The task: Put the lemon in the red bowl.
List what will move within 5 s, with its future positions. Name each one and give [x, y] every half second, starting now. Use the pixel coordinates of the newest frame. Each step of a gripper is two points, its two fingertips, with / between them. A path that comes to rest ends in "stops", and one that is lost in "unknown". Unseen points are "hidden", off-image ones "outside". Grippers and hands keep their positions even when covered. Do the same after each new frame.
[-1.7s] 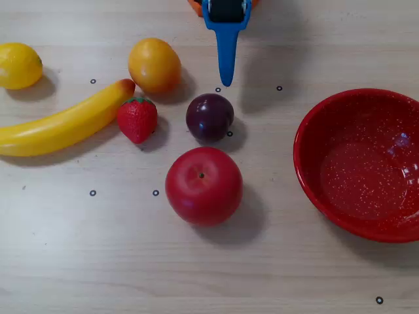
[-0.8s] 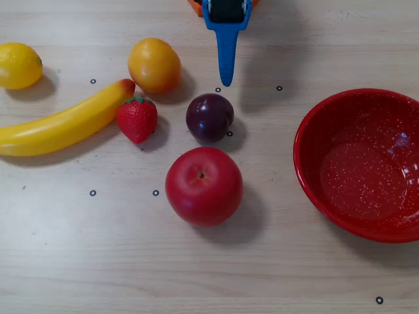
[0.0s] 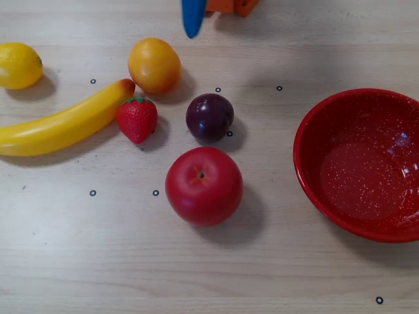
blue gripper: [191, 37]/[192, 33] [137, 37]/[141, 33] [83, 38]/[89, 33] [33, 41]/[41, 36] [3, 30]/[11, 24] [0, 27]/[8, 11] [0, 51]/[15, 17] [0, 64]/[20, 23] [0, 82]/[22, 37] [1, 95]/[23, 47] [3, 101]/[25, 51]

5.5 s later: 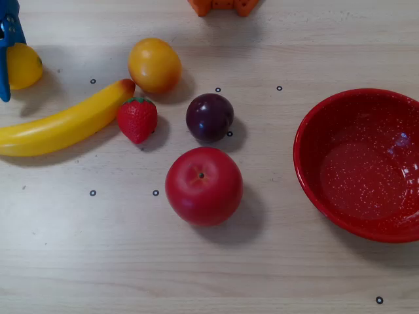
yellow lemon: [16, 65] [16, 61] [14, 58] [21, 59] [37, 49] [107, 50] [241, 66] [352, 90] [382, 121] [381, 159] [394, 193]
blue gripper: [6, 101]/[25, 51] [10, 98]/[24, 49] [10, 93]/[20, 46] [18, 90]/[28, 46] [29, 83]/[45, 38] [97, 89]/[110, 42] [244, 103]/[235, 57] [371, 122]/[335, 81] [409, 148]/[359, 114] [389, 156]/[352, 128] [342, 123]/[328, 109]

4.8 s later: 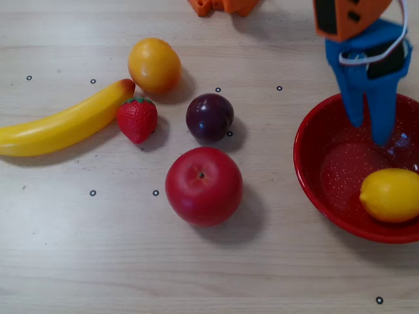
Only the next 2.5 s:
blue gripper: [381, 144]/[357, 126] [288, 95]/[285, 85] [226, 67]/[226, 61] [218, 76]/[218, 71] [209, 89]/[210, 83] [209, 86]/[209, 81]

